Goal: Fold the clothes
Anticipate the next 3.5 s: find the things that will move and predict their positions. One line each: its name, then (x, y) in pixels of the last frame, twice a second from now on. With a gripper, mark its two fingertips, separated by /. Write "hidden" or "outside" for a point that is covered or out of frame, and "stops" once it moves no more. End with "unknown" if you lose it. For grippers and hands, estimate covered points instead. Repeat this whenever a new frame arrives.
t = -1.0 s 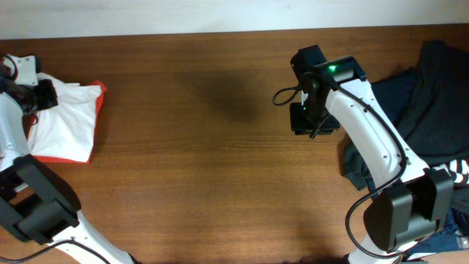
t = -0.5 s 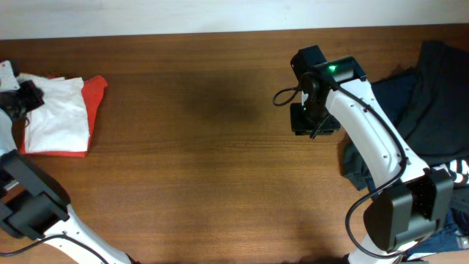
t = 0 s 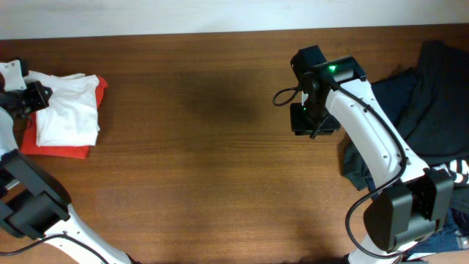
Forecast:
robot's left gripper: (49, 90)/(50, 89) (111, 87)/(138, 78) (126, 119)/(167, 123) (117, 191)/(161, 198) (118, 198)/(162, 206) (118, 198)/(162, 206) (129, 158)/(171, 166) (133, 164)/(173, 171)
robot's right gripper: (301, 132)/(314, 132) (290, 127)/(316, 130) (323, 155)/(360, 160) (334, 162)/(374, 167) (338, 152)/(377, 151) (331, 159)/(367, 159) stops

